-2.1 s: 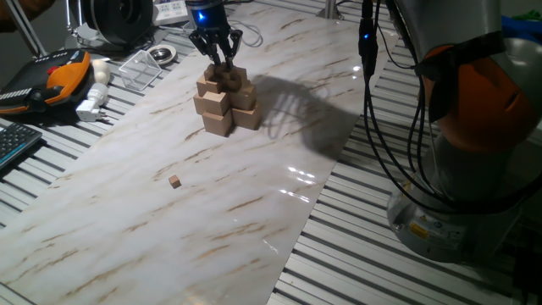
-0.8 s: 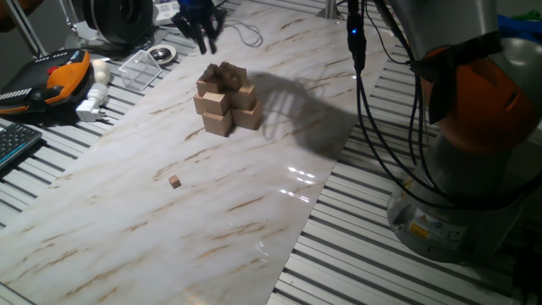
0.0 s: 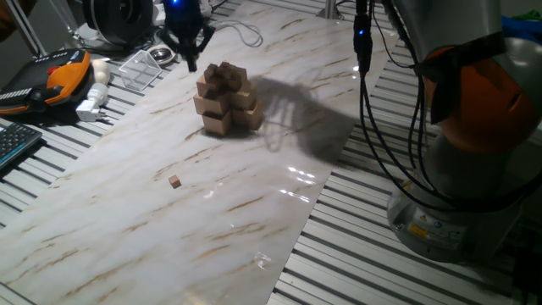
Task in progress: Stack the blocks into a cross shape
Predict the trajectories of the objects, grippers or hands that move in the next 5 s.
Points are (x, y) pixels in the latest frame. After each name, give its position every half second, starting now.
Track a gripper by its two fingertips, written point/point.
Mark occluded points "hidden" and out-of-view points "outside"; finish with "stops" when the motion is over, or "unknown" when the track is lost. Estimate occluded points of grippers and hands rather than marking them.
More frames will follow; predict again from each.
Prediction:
gripper: (193, 67)/(193, 67) (190, 84)/(190, 84) (189, 100)/(189, 100) (189, 100)/(189, 100) (189, 101)/(189, 101) (178, 121)/(179, 121) (169, 138)/(173, 138) (171, 144)/(175, 144) (171, 144)/(175, 143) (171, 146)/(175, 145) (161, 164)/(179, 156)

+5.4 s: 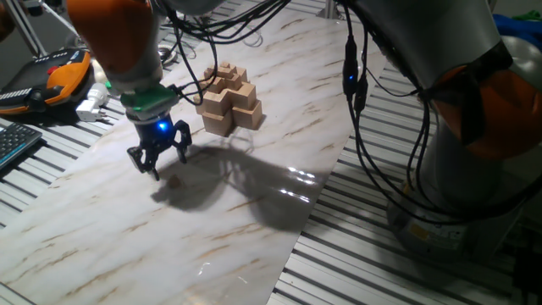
small wooden cube: (174, 181) (174, 181) (174, 181) (174, 181) (174, 181) (174, 162) (177, 136) (183, 117) (186, 111) (188, 106) (191, 101)
gripper: (156, 174)/(181, 160) (157, 182)/(182, 168) (159, 185)/(182, 171) (166, 183)/(176, 177) (168, 182)/(175, 177) (167, 167)/(174, 163) (171, 136)/(179, 134) (180, 113)/(187, 111) stops

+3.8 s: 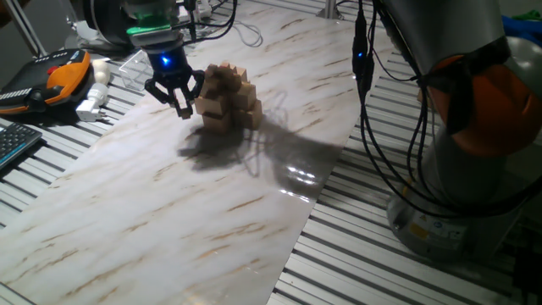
small wooden cube: (185, 114) (188, 108) (190, 103) (193, 95) (202, 78) (209, 71) (211, 72) stops
gripper: (181, 112)/(189, 111) (181, 112)/(189, 111) (181, 111)/(188, 111) (188, 94)/(196, 95) (199, 75)/(206, 75) (206, 70)/(214, 70) (207, 71)/(215, 71) (208, 71)/(216, 72) stops

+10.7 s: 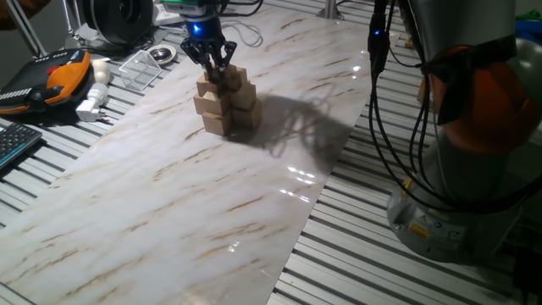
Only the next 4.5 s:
gripper: (212, 75)/(219, 76) (211, 76)/(219, 76) (209, 75)/(220, 76) (204, 75)/(214, 76) (191, 79)/(202, 80) (190, 88)/(196, 89) (195, 98)/(195, 98) stops

